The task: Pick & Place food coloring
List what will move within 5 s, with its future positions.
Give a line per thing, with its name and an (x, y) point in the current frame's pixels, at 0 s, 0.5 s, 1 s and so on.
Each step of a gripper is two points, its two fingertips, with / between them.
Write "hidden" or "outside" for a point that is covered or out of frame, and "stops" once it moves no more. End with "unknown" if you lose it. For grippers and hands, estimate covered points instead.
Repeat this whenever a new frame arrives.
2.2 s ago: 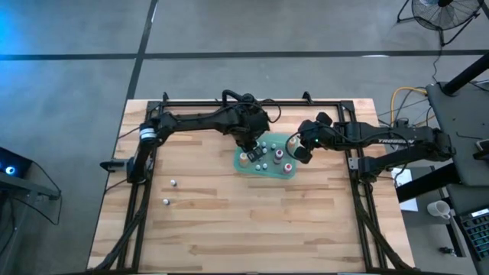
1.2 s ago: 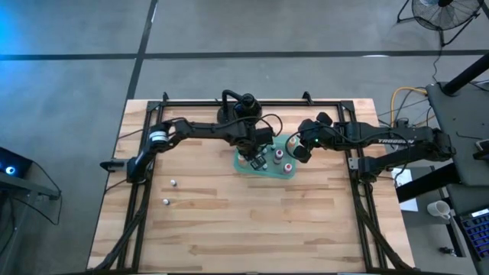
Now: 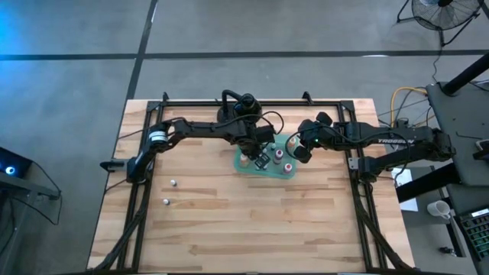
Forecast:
robot's left gripper: (253, 153)/(254, 154) (254, 155)/(255, 156) (251, 154)/(252, 155) (255, 150)/(256, 150) (252, 151)/(253, 152) (246, 152)/(247, 153) (247, 152)/(249, 153) (246, 151)/(250, 154) (240, 148)/(243, 152) (207, 154)/(211, 157) (185, 176)/(188, 179)

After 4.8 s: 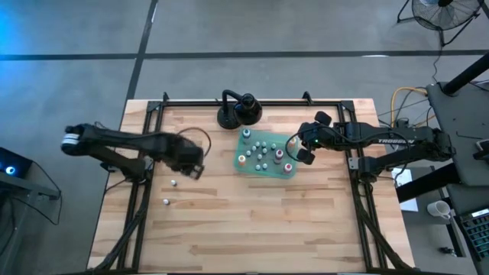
robot's left gripper: (183, 163)/(188, 165) (169, 183)/(173, 185) (169, 180)/(174, 182) (172, 183)/(177, 184) (172, 181)/(176, 183) (174, 182)/(176, 183) (194, 163)/(196, 164) (239, 135)/(241, 137) (251, 148)/(252, 150) (253, 158)/(253, 161) (251, 162)/(252, 164)

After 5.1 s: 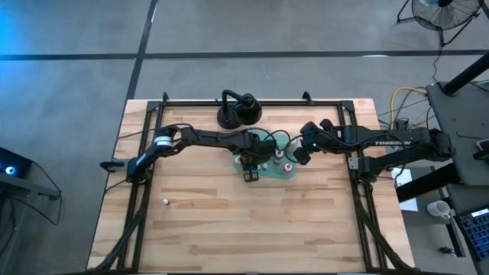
robot's left gripper: (251, 162)/(251, 165) (254, 162)/(254, 164) (254, 160)/(255, 165) (255, 155)/(256, 162) (255, 133)/(257, 140) (226, 130)/(230, 137) (199, 164)/(201, 171) (170, 194)/(171, 202) (165, 196)/(166, 203) stops

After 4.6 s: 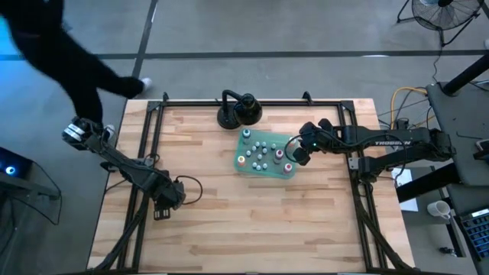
robot's left gripper: (166, 198)/(166, 205) (166, 199)/(166, 204) (166, 200)/(166, 204) (166, 201)/(166, 202) (191, 173)/(192, 175) (224, 136)/(224, 137) (241, 133)/(241, 134) (242, 141)/(242, 143) (242, 145)/(242, 147) (245, 150)/(245, 152) (244, 150)/(244, 152)

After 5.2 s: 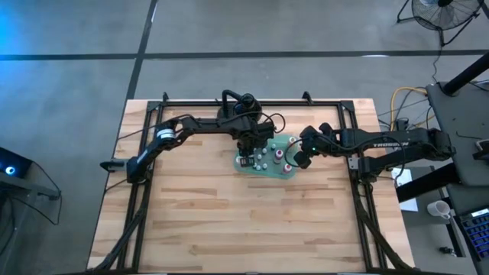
robot's left gripper: (246, 150)/(246, 151) (246, 150)/(247, 152) (247, 150)/(247, 152) (246, 143)/(247, 149) (249, 134)/(250, 140) (250, 122)/(254, 128) (243, 132)/(246, 138) (216, 139)/(218, 144) (205, 149)/(205, 155) (198, 151)/(197, 157) (200, 162)/(200, 167)
robot's right gripper: (300, 145)/(302, 143) (301, 145)/(302, 143) (301, 145)/(302, 143) (301, 145)/(303, 143) (301, 145)/(303, 143) (295, 150)/(296, 147) (301, 155)/(302, 153) (314, 161)/(313, 159) (323, 159)/(322, 156) (311, 164)/(310, 162) (310, 167)/(309, 165)

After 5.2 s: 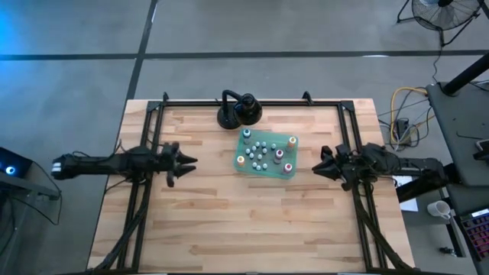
robot's left gripper: (198, 163)/(197, 168) (194, 154)/(193, 159) (194, 154)/(194, 159) (193, 148)/(194, 153) stops
robot's right gripper: (313, 171)/(311, 169) (317, 183)/(315, 181) (317, 183)/(315, 181) (317, 183)/(315, 181) (319, 186)/(317, 184) (319, 187)/(317, 185) (321, 189)/(318, 187) (321, 190)/(319, 188) (323, 193)/(320, 191) stops

